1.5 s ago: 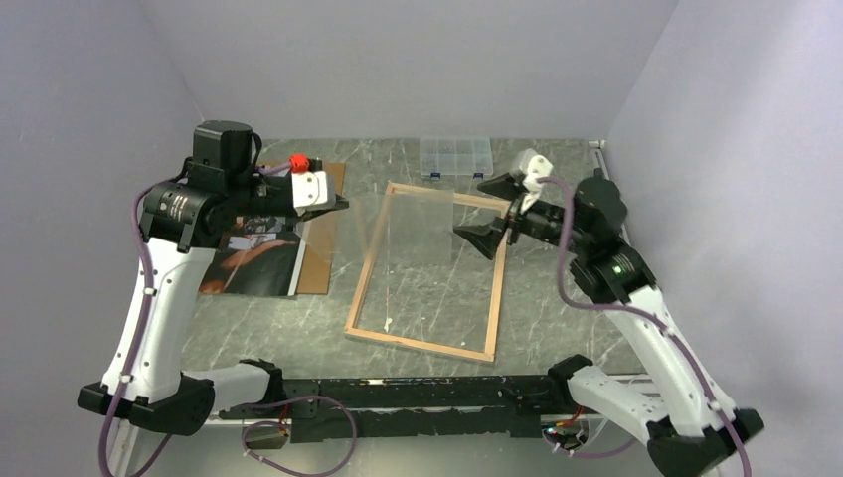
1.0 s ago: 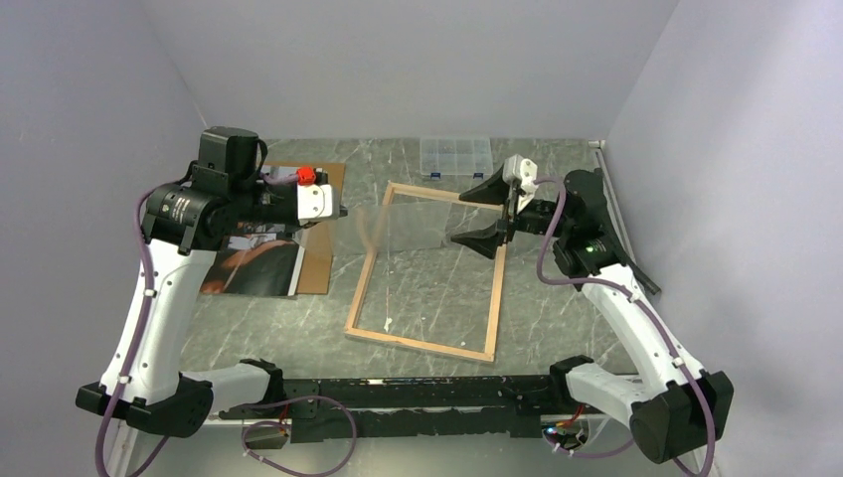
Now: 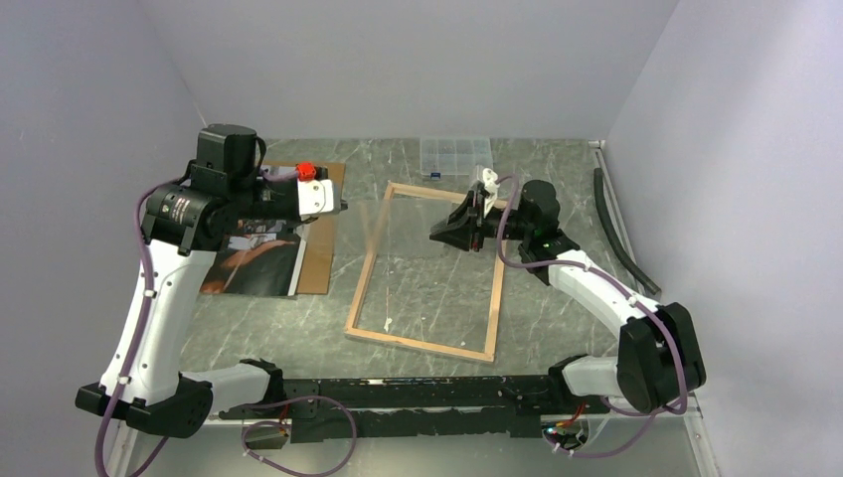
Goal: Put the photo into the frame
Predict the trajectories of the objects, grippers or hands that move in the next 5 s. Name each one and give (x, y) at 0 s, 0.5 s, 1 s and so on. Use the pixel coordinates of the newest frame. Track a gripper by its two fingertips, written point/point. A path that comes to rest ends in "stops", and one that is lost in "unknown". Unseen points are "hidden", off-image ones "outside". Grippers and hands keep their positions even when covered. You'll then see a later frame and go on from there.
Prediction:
clear plastic sheet: (396, 224) (418, 226) (439, 229) (449, 232) (453, 230) (442, 245) (437, 259) stops
robot's left gripper: (348, 206)/(348, 206) (327, 133)/(349, 176) (272, 113)/(307, 136) (320, 224)/(338, 246) (344, 257)/(352, 281) (328, 238)/(343, 249) (333, 253)/(345, 264) (346, 260)/(354, 266) (355, 268)/(357, 269) (359, 271)/(360, 272) (360, 274)/(360, 274)
robot's right gripper: (430, 235)/(430, 230) (428, 211)/(428, 211) (476, 204)/(476, 204) (497, 216)/(497, 217) (504, 204)/(504, 204) (485, 219)/(485, 219) (478, 245)/(478, 245) (482, 234)/(482, 234) stops

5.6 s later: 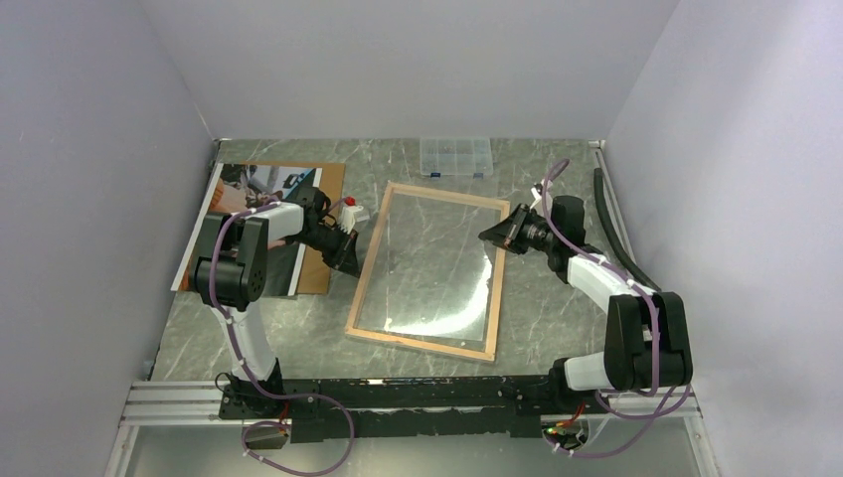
robot's right gripper: (481, 235)/(481, 235) (483, 237)/(483, 237) (484, 241)/(484, 241) (484, 237)/(485, 237) (484, 235)/(484, 236) (481, 232)/(481, 232) (475, 226)/(475, 226) (464, 217)/(464, 218) (461, 218)/(461, 218) (456, 219)/(457, 219) (470, 230)/(470, 230)

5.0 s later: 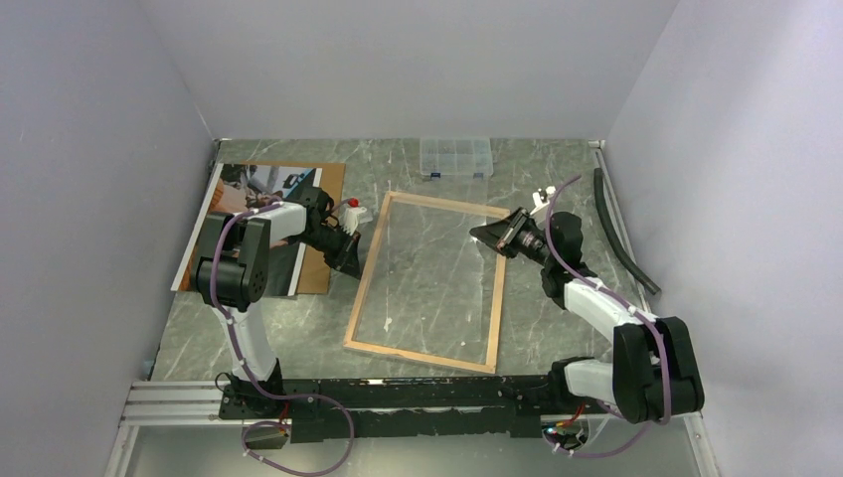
clear plastic sheet: (433, 257) (435, 261) (436, 266) (435, 273) (435, 276) stops
robot's right gripper: (471, 231)/(471, 231) (476, 237)/(476, 237) (479, 245)/(479, 246) (483, 258)/(483, 258) (483, 262)/(483, 262) (481, 261)/(486, 265) (475, 262)/(495, 273) (476, 260)/(501, 271) (481, 254)/(501, 262) (486, 266)/(497, 270) (480, 261)/(498, 267)

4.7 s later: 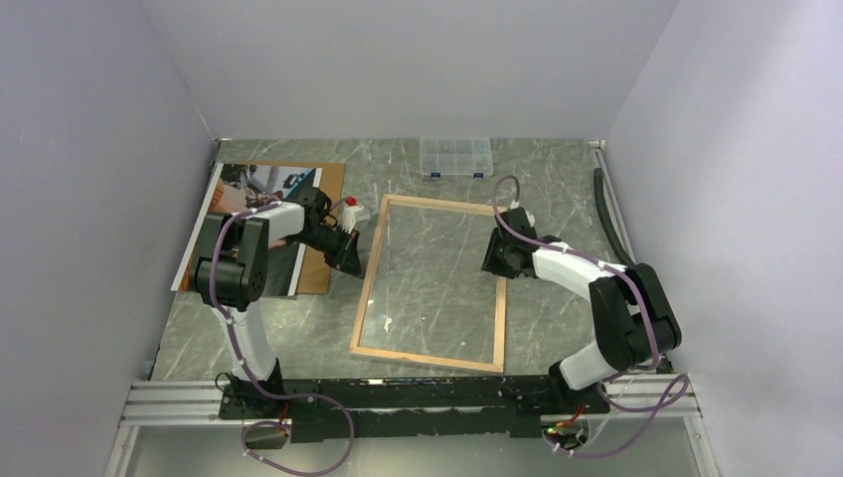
printed photo: (253, 228) (253, 228) (253, 228) (253, 228) (253, 228) (253, 228) (253, 228) (263, 229) (275, 231) stops
brown backing board: (279, 227) (279, 227) (279, 227) (279, 227) (279, 227) (279, 227) (279, 227) (289, 226) (300, 225) stops
robot's left gripper: (364, 276)/(364, 276) (359, 271)/(359, 271) (363, 293)/(363, 293) (371, 276)/(371, 276) (311, 207)/(321, 212) (192, 218)/(207, 221) (186, 237)/(199, 239) (219, 246)/(232, 250) (186, 210)/(199, 214) (187, 237)/(200, 241) (191, 242)/(204, 245)
robot's right gripper: (484, 267)/(494, 271) (477, 235)/(505, 245) (484, 265)/(515, 280) (483, 255)/(511, 272) (449, 217)/(482, 228) (337, 234)/(371, 233) (328, 250)/(361, 247) (330, 246)/(363, 244) (331, 244)/(363, 242) (332, 243)/(364, 244) (333, 263)/(359, 267)

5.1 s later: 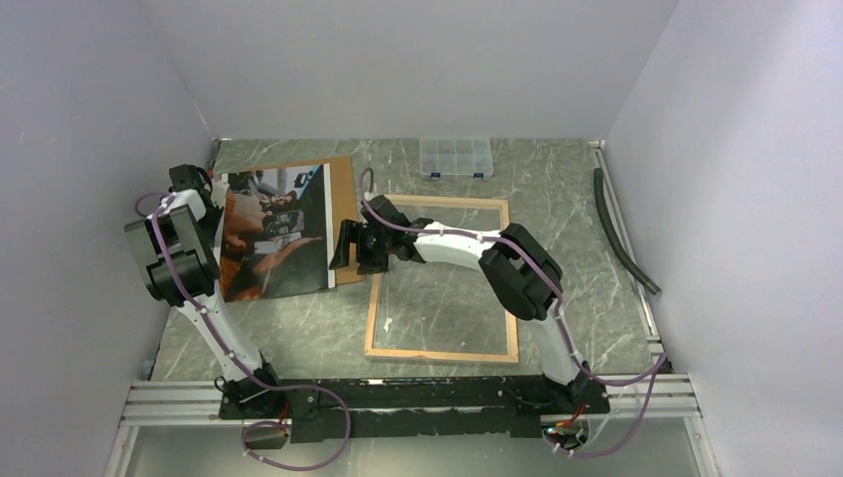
printed photo: (274, 231) (274, 231) (274, 231) (274, 230) (289, 222) (404, 172) (468, 165) (432, 228) (424, 256) (436, 265) (449, 274)
robot's left gripper: (192, 242)/(204, 245) (192, 242)/(204, 245) (194, 243)/(205, 246) (196, 243)/(207, 246) (198, 235)/(213, 238) (199, 210)/(217, 214) (241, 210)/(257, 216) (245, 218)/(261, 224) (268, 227)/(282, 233) (296, 228)/(309, 235) (297, 228)/(310, 236)
robot's right gripper: (331, 268)/(357, 272) (321, 274)/(344, 282) (314, 271)/(333, 281) (314, 268)/(322, 273) (332, 262)/(333, 262) (428, 199)/(428, 199) (450, 251)/(451, 251) (412, 295)/(413, 294) (407, 328)/(408, 328) (406, 320)/(406, 320) (410, 314)/(410, 314)

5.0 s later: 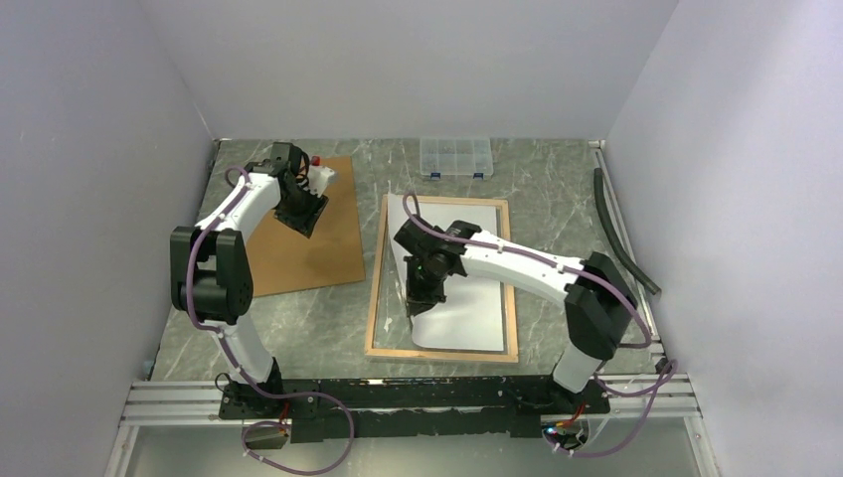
brown backing board: (300, 225) (300, 225) (300, 225) (300, 225) (300, 225) (300, 225) (300, 225) (299, 224) (299, 224) (300, 222) (317, 220)
robot's left gripper: (297, 228)/(310, 236) (297, 228)/(310, 236) (296, 229)/(310, 236) (296, 230)/(309, 237) (292, 230)/(305, 237) (218, 228)/(237, 232) (213, 251)/(228, 253) (226, 251)/(239, 252) (230, 251)/(240, 252) (238, 248)/(247, 249) (257, 247)/(266, 249)
robot's right gripper: (410, 314)/(410, 314) (411, 315)/(411, 315) (411, 309)/(412, 309) (393, 300)/(420, 305) (375, 288)/(412, 287) (335, 224)/(369, 219) (339, 234)/(370, 233) (328, 230)/(359, 235) (333, 223)/(358, 236) (323, 221)/(337, 233) (315, 237)/(327, 247)

